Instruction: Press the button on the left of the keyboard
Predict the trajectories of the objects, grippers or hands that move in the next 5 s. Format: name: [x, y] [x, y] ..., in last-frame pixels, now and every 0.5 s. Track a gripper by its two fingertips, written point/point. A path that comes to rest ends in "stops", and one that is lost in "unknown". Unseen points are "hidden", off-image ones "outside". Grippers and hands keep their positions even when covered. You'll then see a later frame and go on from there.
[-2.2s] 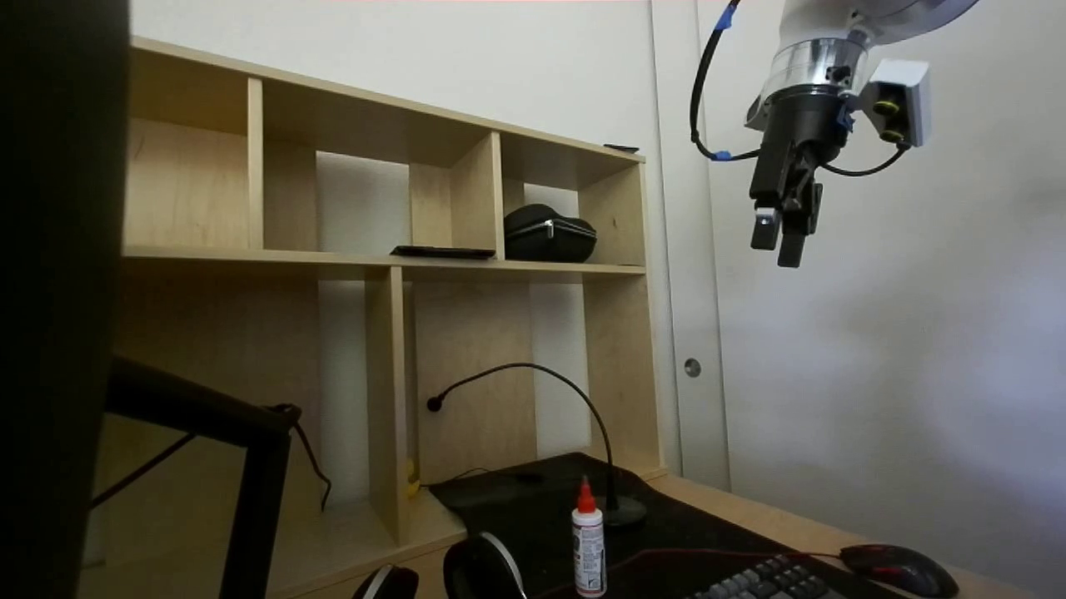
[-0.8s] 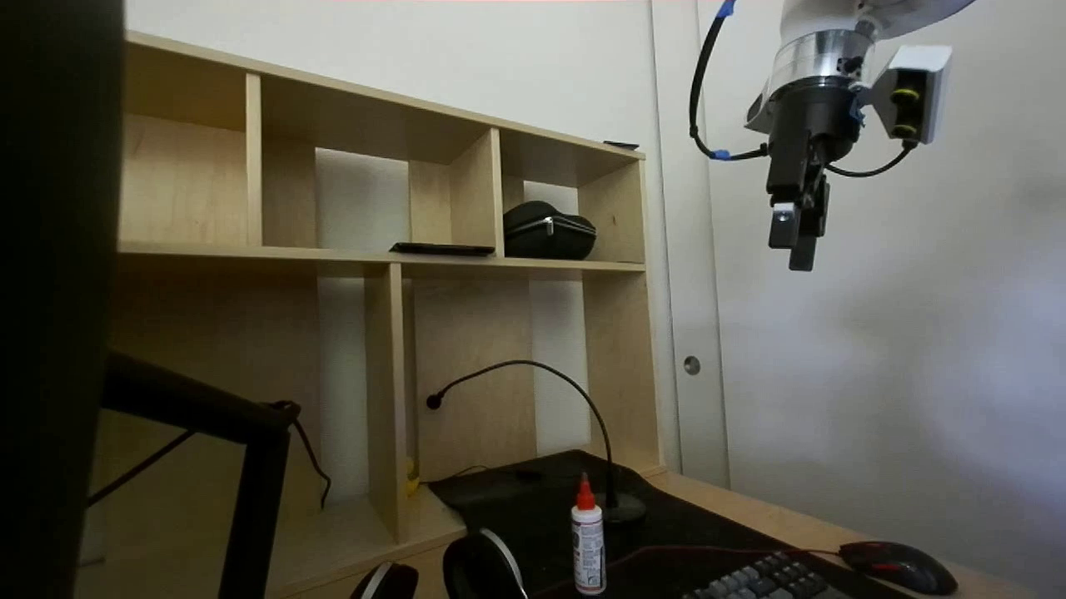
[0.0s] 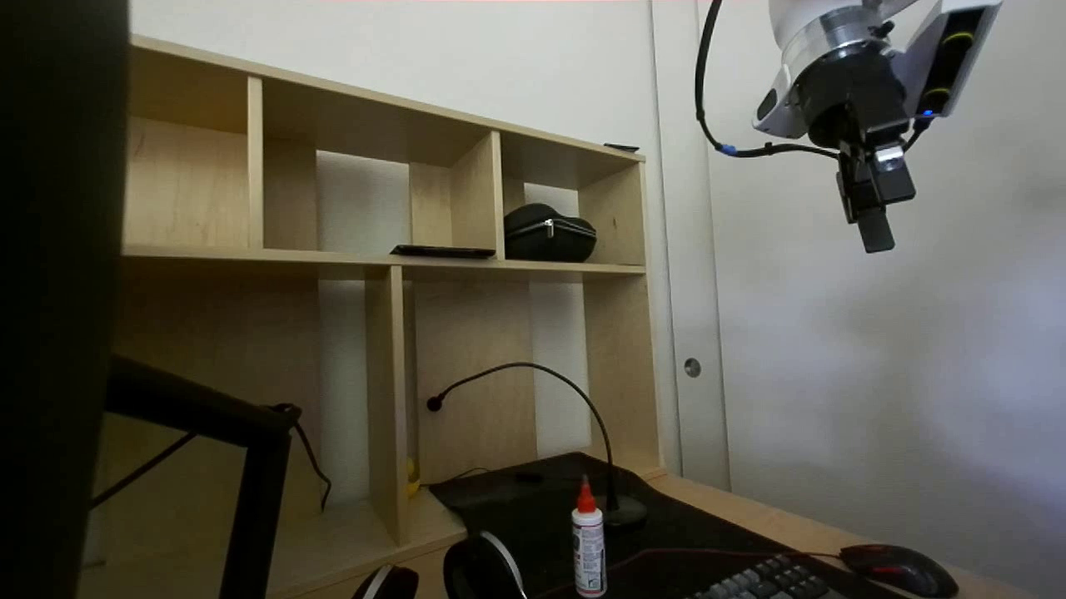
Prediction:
gripper: [878, 251]/[896, 207] [885, 250]/[912, 209] [851, 248]/[871, 220] [740, 170]/[754, 125] [794, 273]/[832, 229] [785, 362]/[824, 330] [897, 518]/[989, 501] [860, 562]/[967, 557] outside [742, 585]/outside [737, 582]/[852, 597]

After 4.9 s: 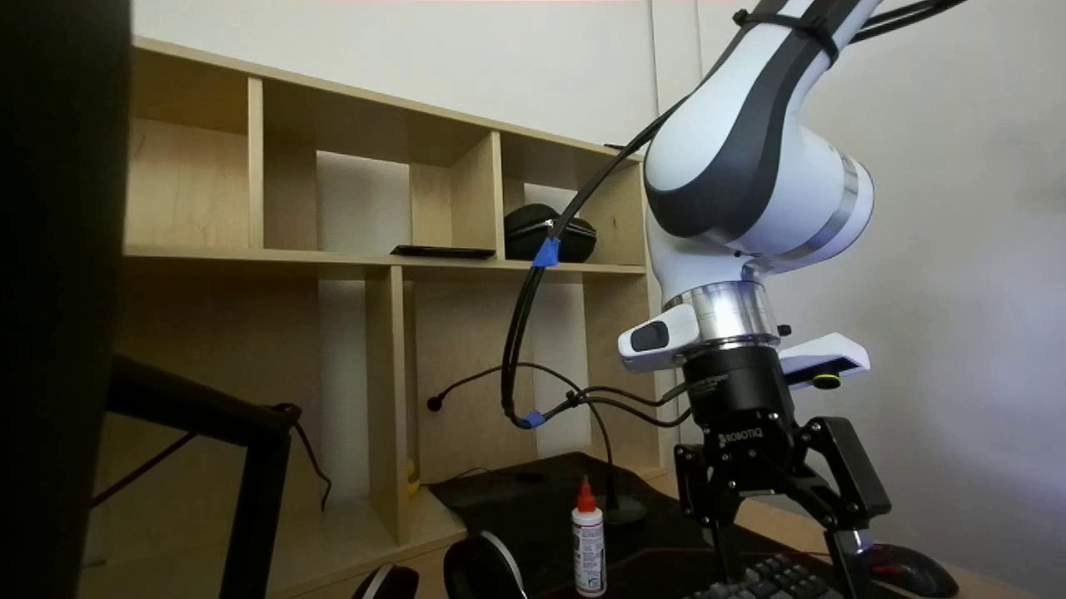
gripper: [737, 582]/[852, 597] [738, 583]/outside outside outside outside outside outside outside outside outside outside

